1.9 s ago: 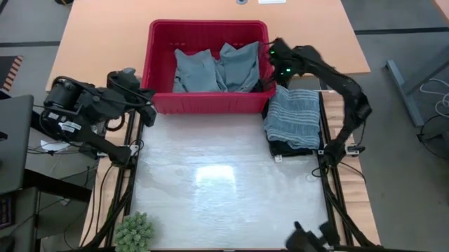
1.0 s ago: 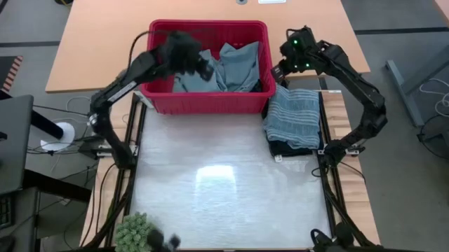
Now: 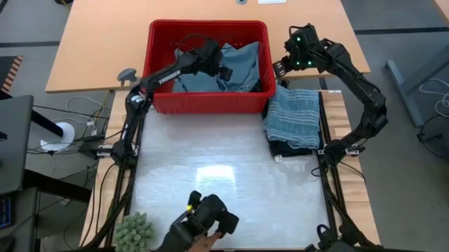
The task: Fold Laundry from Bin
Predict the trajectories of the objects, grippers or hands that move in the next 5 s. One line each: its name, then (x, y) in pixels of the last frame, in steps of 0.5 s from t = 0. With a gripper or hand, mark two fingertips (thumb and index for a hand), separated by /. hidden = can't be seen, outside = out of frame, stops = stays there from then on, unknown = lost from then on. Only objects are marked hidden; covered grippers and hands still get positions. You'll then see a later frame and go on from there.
light blue jeans: (217, 71) (217, 71) (217, 71) (217, 68) (215, 66) (209, 70) (203, 74) (200, 79) stops
hand on the right: outside outside outside outside outside outside outside (245, 248)/(253, 237) (243, 241)/(251, 230) (241, 234)/(248, 224) (242, 227)/(248, 218)
robot's left gripper: (218, 70)/(226, 73) (211, 73)/(219, 75) (211, 75)/(217, 76) (222, 61)/(222, 61) outside (150, 22)/(150, 22) (172, 57)/(172, 57) (175, 64)/(175, 64) (179, 68)/(179, 68) (180, 67)/(180, 67) (180, 62)/(180, 62)
robot's right gripper: (280, 64)/(283, 62) (280, 65)/(284, 63) (281, 65)/(284, 64) (281, 65)/(284, 63) (285, 59)/(288, 57) (259, 72)/(260, 68) (236, 71)/(238, 65) (215, 72)/(221, 58) (212, 74)/(214, 67) (217, 81)/(219, 72) (220, 78)/(221, 75)

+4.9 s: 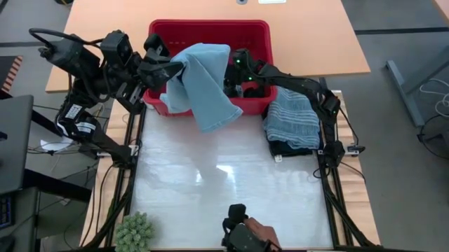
light blue jeans: (202, 83) (199, 71) (203, 54) (209, 109) (215, 164) (193, 197) (176, 183) (181, 159) (164, 149) (151, 139) (180, 146)
hand on the right: (240, 228)/(246, 219) (251, 223)/(257, 214) (330, 250)/(336, 241) outside outside outside outside outside outside outside outside
robot's left gripper: (180, 64)/(180, 64) (176, 38)/(176, 38) (144, 11)/(144, 11) (74, 106)/(74, 106) (22, 162)/(22, 162) (77, 189)/(77, 189) (67, 165)/(67, 165) (117, 93)/(117, 93) (88, 40)/(88, 40) (93, 38)/(93, 38) (170, 61)/(170, 61)
robot's right gripper: (218, 80)/(220, 74) (224, 53)/(224, 53) (268, 0)/outside (327, 41)/(327, 40) (367, 92)/(367, 91) (278, 157)/(278, 157) (262, 140)/(263, 139) (261, 176)/(261, 175) (230, 204)/(230, 203) (180, 171)/(180, 170) (198, 142)/(199, 141)

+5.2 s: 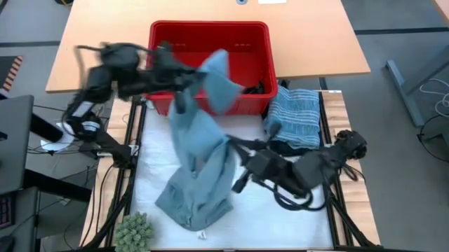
light blue jeans: (199, 155) (215, 169) (225, 178) (228, 180) (230, 181) (230, 181) (230, 181) (230, 181) (230, 181) (229, 182) (226, 173)
robot's left gripper: (204, 73)/(204, 73) (248, 103)/(248, 103) (259, 120)/(259, 120) (251, 134)/(249, 138) (221, 151)/(210, 164) (203, 193)/(192, 208) (184, 171)/(188, 183) (176, 178)/(182, 187) (174, 183)/(180, 191) (173, 192)/(173, 193) (164, 142)/(164, 142)
robot's right gripper: (226, 137)/(227, 136) (261, 157)/(261, 157) (261, 177)/(261, 177) (290, 195)/(292, 193) (291, 202)/(299, 191) (289, 201)/(296, 189) (287, 203)/(292, 191) (287, 205)/(292, 192) (286, 207)/(291, 194) (284, 206)/(290, 193) (276, 204)/(282, 192)

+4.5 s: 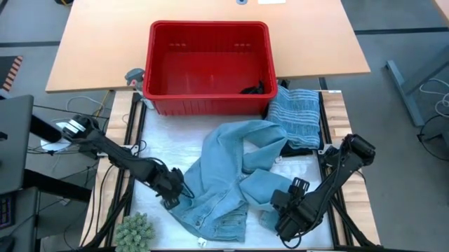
light blue jeans: (229, 182) (226, 173) (224, 165) (222, 158) (222, 158) (222, 158) (220, 159) (218, 164) (214, 171) (213, 175) (213, 175)
robot's left gripper: (173, 192)/(173, 193) (164, 142)/(164, 142) (168, 122)/(171, 130) (186, 185)/(187, 196) (192, 199)/(193, 208) (185, 197)/(187, 206) (181, 199)/(182, 202) (160, 199)/(160, 200) (138, 205)/(138, 205) (136, 198)/(136, 198) (138, 197)/(138, 197)
robot's right gripper: (284, 206)/(290, 193) (276, 204)/(282, 192) (275, 204)/(280, 191) (273, 202)/(277, 189) (273, 203)/(276, 189) (272, 204)/(275, 191) (271, 205)/(275, 192) (273, 207)/(277, 193) (276, 197)/(283, 185) (277, 224)/(288, 216) (285, 230)/(296, 223)

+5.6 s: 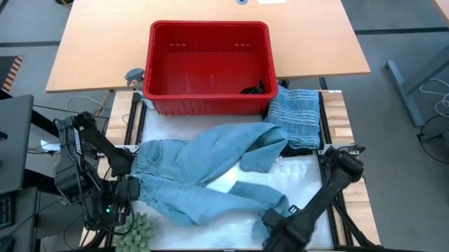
light blue jeans: (213, 176) (220, 180) (224, 180) stops
robot's right gripper: (280, 231)/(281, 230) (299, 196)/(299, 196) (337, 194)/(339, 193) (328, 191)/(330, 189) (286, 193)/(287, 190) (306, 244)/(305, 230) (309, 237)/(309, 223) (305, 236)/(304, 221) (301, 233)/(299, 219) (301, 235)/(298, 221) (308, 226)/(308, 223)

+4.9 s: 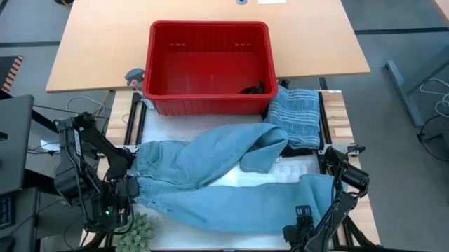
robot's left gripper: (133, 200)/(134, 201) (133, 203)/(133, 204) (138, 192)/(138, 193) (141, 202)/(141, 206) (157, 202)/(158, 216) (164, 148)/(170, 156) (165, 149)/(172, 155) (174, 139)/(180, 146) (187, 131)/(192, 139) (178, 128)/(183, 136) (178, 139)/(183, 148)
robot's right gripper: (307, 228)/(306, 220) (312, 227)/(312, 226) (307, 223)/(307, 222) (305, 219)/(305, 218) (302, 221)/(302, 220) (301, 222)/(301, 221) (299, 225)/(300, 224) (298, 224)/(299, 224) (298, 218)/(299, 217) (304, 207)/(309, 201) (283, 172)/(293, 169)

